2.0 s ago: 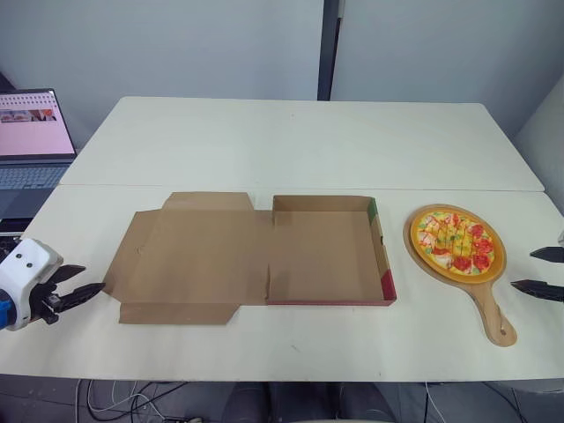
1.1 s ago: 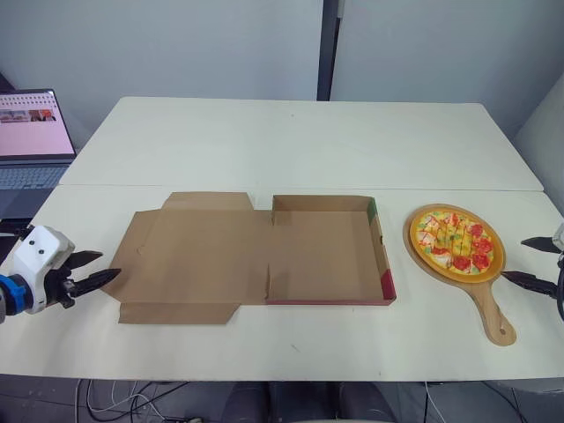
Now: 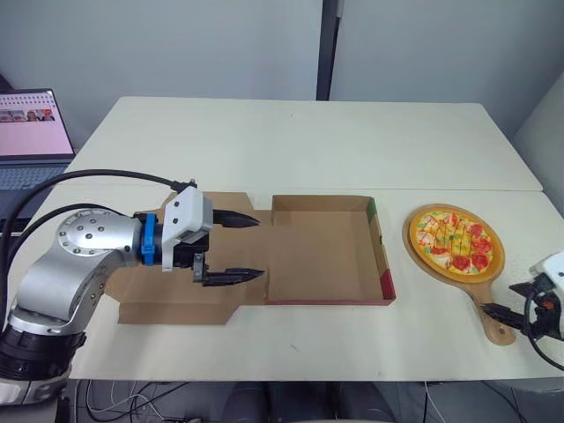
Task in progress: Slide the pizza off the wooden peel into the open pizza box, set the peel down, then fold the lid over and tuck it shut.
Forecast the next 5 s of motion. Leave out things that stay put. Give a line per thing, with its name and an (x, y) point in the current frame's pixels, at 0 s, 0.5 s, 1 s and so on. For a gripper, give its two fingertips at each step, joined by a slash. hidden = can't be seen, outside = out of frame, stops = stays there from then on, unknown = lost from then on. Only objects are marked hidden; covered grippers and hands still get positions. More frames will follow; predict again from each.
toy pizza: (458, 244) (458, 244) (451, 225) (446, 182) (377, 197) (348, 218) (328, 260) stops
wooden pizza peel: (460, 258) (460, 258) (453, 237) (448, 192) (384, 198) (366, 195) (384, 153) (423, 196) (462, 238) (458, 241) (462, 244)
left gripper: (261, 223)/(265, 272) (275, 222)/(280, 275) (265, 202)/(275, 254) (244, 191)/(256, 244) (220, 213)/(234, 262) (221, 218)/(235, 266) (226, 214)/(240, 262) (256, 202)/(266, 254) (287, 189)/(292, 246) (276, 195)/(285, 249) (174, 232)/(208, 251)
right gripper: (509, 287)/(480, 306) (493, 292)/(464, 301) (486, 275)/(472, 280) (493, 230)/(477, 241) (443, 213)/(432, 232) (420, 209)/(414, 226) (438, 166)/(430, 183) (464, 220)/(455, 230) (491, 274)/(480, 277) (513, 241)/(478, 258) (388, 185)/(380, 229)

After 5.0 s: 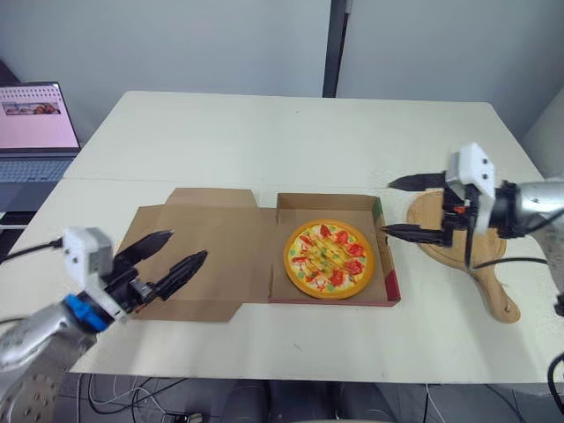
toy pizza: (328, 260) (328, 260) (328, 260) (328, 260) (329, 262) (329, 263) (324, 263) (319, 263) (314, 263) (308, 259) (289, 257)
cardboard pizza box: (250, 256) (250, 256) (250, 256) (250, 256) (250, 257) (247, 256) (241, 244) (235, 229) (228, 214) (240, 198) (256, 193)
left gripper: (174, 232)/(208, 251) (148, 294)/(150, 305) (142, 298)/(145, 308) (143, 301)/(145, 309) (148, 293)/(150, 300) (145, 287)/(148, 294) (143, 269)/(146, 274) (142, 247)/(144, 252) (141, 225)/(143, 229) (160, 196)/(161, 200) (182, 169)/(182, 173)
right gripper: (388, 185)/(380, 229) (339, 200)/(345, 248) (334, 199)/(341, 247) (336, 200)/(345, 248) (337, 201)/(347, 249) (339, 203)/(349, 251) (345, 195)/(350, 237) (351, 183)/(350, 218) (358, 172)/(350, 199) (359, 199)/(369, 220) (365, 224)/(360, 229)

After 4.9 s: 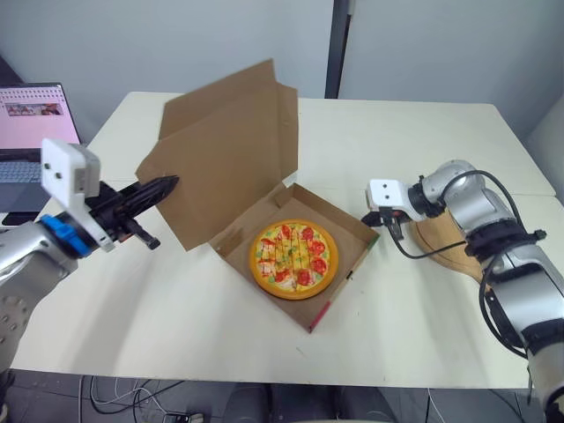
toy pizza: (293, 259) (270, 248) (266, 245) (264, 244) (273, 238) (289, 232) stops
cardboard pizza box: (255, 195) (263, 188) (262, 186) (261, 183) (276, 171) (302, 166) (306, 165) (306, 165) (306, 165) (305, 167) (301, 175)
left gripper: (178, 176)/(179, 180) (196, 141)/(196, 144) (193, 140)/(194, 142) (190, 138)/(191, 140) (210, 118)/(211, 121) (247, 108)/(247, 110) (231, 101)/(250, 111) (231, 100)/(247, 109) (239, 100)/(244, 105) (243, 107)/(245, 110) (239, 121)/(240, 124)
right gripper: (367, 217)/(361, 221) (357, 254)/(354, 258) (352, 163)/(332, 178) (340, 128)/(325, 138) (347, 124)/(343, 126) (376, 127)/(374, 130) (382, 129)/(379, 132) (382, 130)/(379, 132) (382, 130)/(379, 132) (378, 130)/(376, 133) (370, 142)/(368, 144)

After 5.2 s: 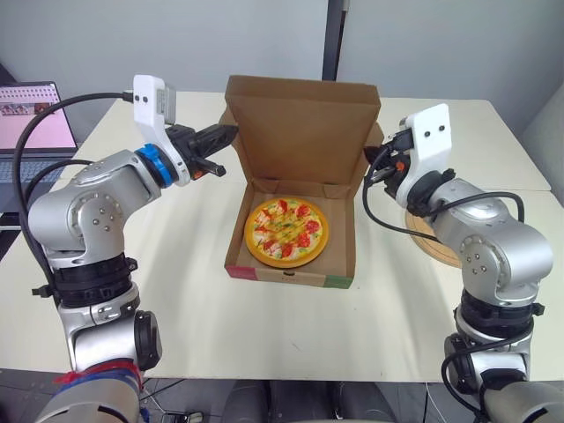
cardboard pizza box: (299, 179) (290, 223) (286, 233) (285, 234) (286, 235) stops
left gripper: (237, 127)/(238, 130) (230, 177)/(231, 180) (220, 215)/(221, 218) (218, 223)/(219, 226) (220, 228)/(222, 232) (237, 227)/(239, 230) (263, 220)/(263, 223) (284, 216)/(284, 220) (289, 228)/(289, 231) (293, 237)/(293, 240) (293, 235)/(293, 238)
right gripper: (366, 147)/(364, 150) (358, 189)/(356, 192) (354, 223)/(352, 226) (382, 213)/(364, 226) (366, 206)/(357, 213) (348, 215)/(348, 219) (358, 229)/(358, 232) (365, 242)/(365, 245) (359, 252)/(359, 256) (351, 260)/(351, 267) (342, 256)/(339, 279)

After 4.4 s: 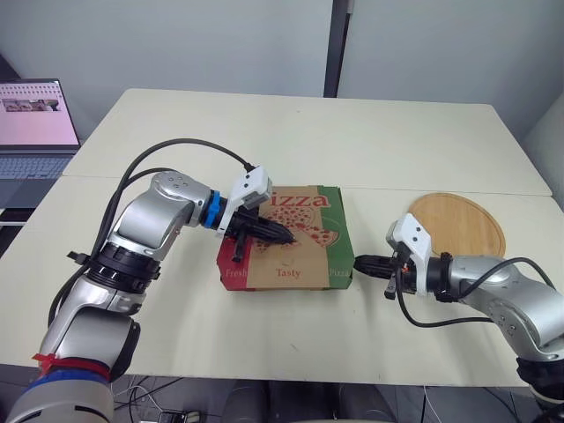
left gripper: (293, 237)/(293, 241) (293, 235)/(293, 239) (293, 234)/(293, 237) (293, 234)/(293, 238) (293, 235)/(293, 239) (293, 236)/(293, 240) (293, 234)/(293, 238) (292, 233)/(292, 236) (289, 233)/(289, 236) (282, 240)/(282, 243) (277, 244)/(277, 248)
right gripper: (353, 261)/(353, 264) (344, 257)/(342, 277) (334, 253)/(330, 289) (330, 249)/(326, 289) (326, 245)/(321, 289) (323, 239)/(318, 286) (328, 226)/(321, 272) (329, 226)/(323, 277) (326, 213)/(314, 260) (337, 215)/(323, 258) (365, 220)/(351, 251)

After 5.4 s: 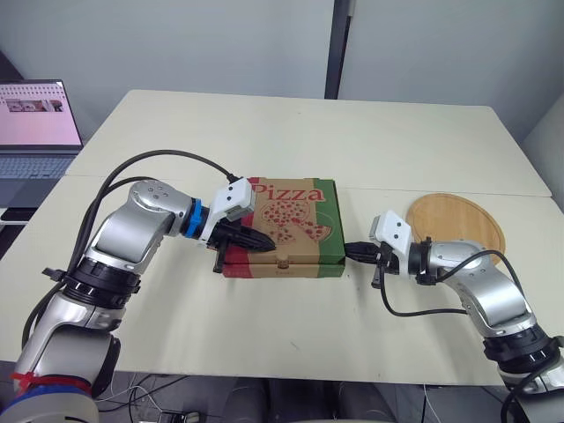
toy pizza: (277, 229) (275, 229) (277, 229) (279, 229) (282, 229) (286, 229) (288, 229) (289, 230) (287, 236) (293, 251) (290, 252)
cardboard pizza box: (284, 229) (281, 229) (283, 229) (285, 229) (289, 229) (293, 230) (295, 230) (296, 231) (294, 236) (300, 251) (297, 252)
left gripper: (276, 246)/(276, 249) (275, 248)/(275, 251) (250, 245)/(250, 249) (226, 243)/(226, 246) (240, 246)/(240, 248) (254, 248)/(254, 251) (246, 244)/(246, 247) (207, 232)/(208, 235) (236, 245)/(237, 249) (242, 258)/(243, 262) (207, 263)/(207, 267)
right gripper: (343, 249)/(343, 252) (354, 234)/(354, 237) (339, 246)/(339, 249) (324, 257)/(324, 261) (325, 254)/(325, 257) (326, 250)/(326, 253) (340, 224)/(340, 227) (347, 211)/(347, 215) (351, 235)/(351, 238) (360, 249)/(360, 253) (387, 234)/(387, 237)

